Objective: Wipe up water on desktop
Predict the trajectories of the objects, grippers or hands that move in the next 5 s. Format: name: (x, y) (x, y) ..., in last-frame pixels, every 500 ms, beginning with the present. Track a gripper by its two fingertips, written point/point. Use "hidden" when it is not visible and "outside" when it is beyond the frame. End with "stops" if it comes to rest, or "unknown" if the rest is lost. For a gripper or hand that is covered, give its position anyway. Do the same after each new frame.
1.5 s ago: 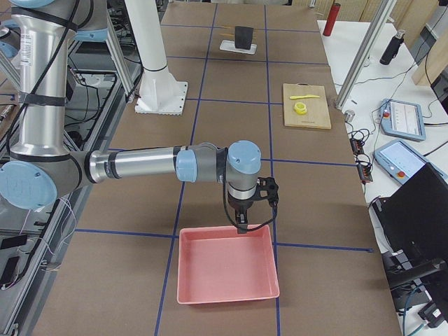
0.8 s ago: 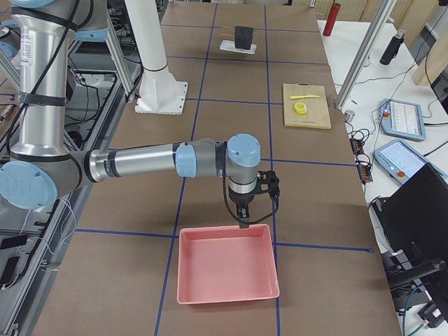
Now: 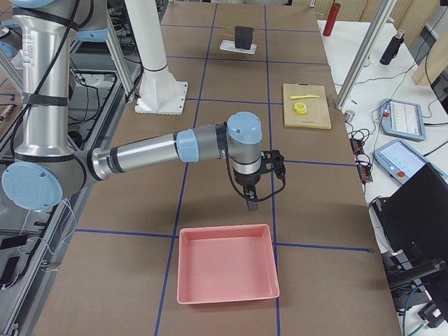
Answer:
robot's left gripper: outside outside outside (259, 1)/(256, 4) (254, 16)/(251, 18) (252, 25)/(249, 27) (252, 29)/(250, 30) (252, 29)/(251, 30) (252, 29)/(252, 29) (253, 27)/(253, 27) (260, 24)/(260, 24)
robot's right gripper: (246, 186)/(252, 209) (248, 180)/(255, 203) (251, 172)/(257, 194) (254, 166)/(258, 187) (255, 167)/(259, 188) (255, 167)/(259, 188) (255, 167)/(259, 188) (254, 168)/(258, 188) (254, 168)/(258, 188) (255, 163)/(260, 183) (259, 141)/(270, 158)

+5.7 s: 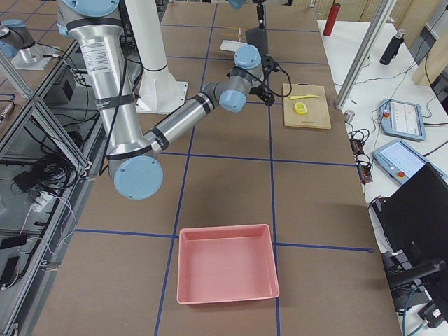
gray and pink cloth: (257, 41) (249, 45) (241, 48) (234, 52) (230, 55) (230, 57) (233, 67) (241, 89) (251, 100) (261, 100) (271, 114)
robot's left gripper: (262, 30)/(262, 30) (253, 40)/(253, 40) (244, 46)/(244, 46) (235, 45)/(235, 45) (229, 45)/(229, 45) (228, 45)/(228, 45) (229, 46)/(228, 45) (234, 47)/(231, 44) (246, 47)/(242, 41) (262, 41)/(258, 39) (276, 25)/(270, 28)
robot's right gripper: (251, 94)/(267, 104) (236, 76)/(253, 82) (225, 71)/(242, 74) (224, 71)/(239, 74) (226, 72)/(239, 75) (232, 74)/(235, 75) (234, 75)/(234, 75) (239, 76)/(239, 77) (249, 81)/(249, 81) (264, 83)/(264, 83) (276, 98)/(277, 98)

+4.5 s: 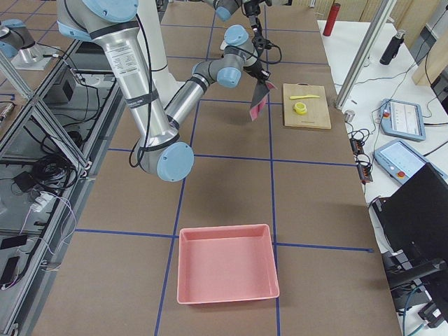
gray and pink cloth: (260, 99) (270, 113) (273, 126) (266, 141) (246, 168) (240, 188) (237, 189) (237, 165) (236, 146) (231, 161) (226, 177)
robot's left gripper: (261, 41)/(257, 39) (275, 27)/(269, 30) (277, 5)/(270, 11) outside outside outside stops
robot's right gripper: (262, 82)/(263, 82) (276, 96)/(276, 96) (280, 114)/(280, 114) (271, 128)/(271, 129) (252, 156)/(252, 156) (241, 176)/(241, 177) (245, 192)/(246, 192) (250, 157)/(250, 157) (228, 130)/(228, 131) (216, 158)/(217, 159) (214, 195)/(215, 196)

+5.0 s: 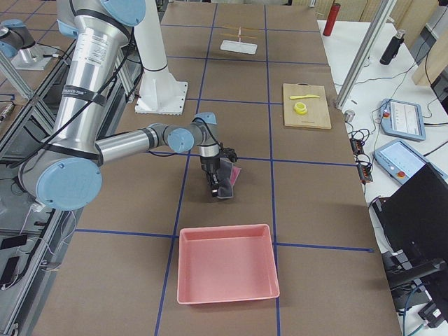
gray and pink cloth: (225, 178) (225, 197) (227, 191) (224, 157) (220, 139) (220, 159) (220, 179) (221, 185) (223, 189) (222, 167) (219, 147)
robot's right gripper: (214, 197)/(215, 197) (218, 219)/(218, 219) (231, 193)/(231, 193) (229, 139)/(229, 139) (222, 127)/(222, 127) (215, 157)/(215, 157) (212, 190)/(212, 190) (215, 215)/(216, 215) (228, 193)/(228, 193) (229, 152)/(229, 153) (218, 120)/(218, 120)

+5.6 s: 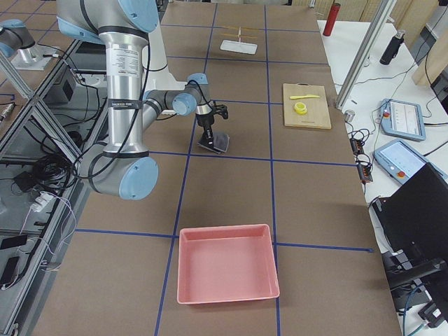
gray and pink cloth: (214, 142) (224, 155) (234, 169) (244, 182) (215, 209) (192, 234) (190, 251) (188, 267) (190, 269) (191, 270) (192, 271)
robot's right gripper: (211, 147)/(211, 148) (208, 185)/(208, 186) (222, 191)/(222, 191) (238, 176)/(238, 177) (219, 201)/(219, 202) (179, 229)/(180, 230) (179, 258)/(179, 258) (184, 266)/(185, 267) (185, 266)/(186, 268) (186, 256)/(193, 272) (190, 246)/(194, 273)

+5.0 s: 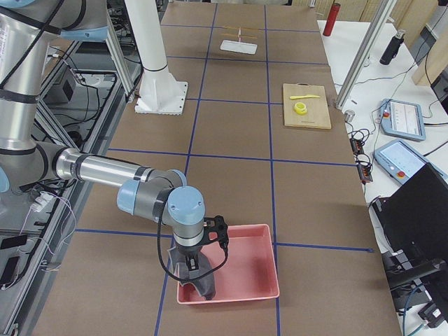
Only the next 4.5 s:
robot's right gripper: (189, 246)/(194, 273) (200, 242)/(204, 269) (225, 222)/(226, 247) (230, 214)/(230, 239) (222, 218)/(221, 243) (221, 213)/(222, 237) (221, 212)/(223, 236) stops

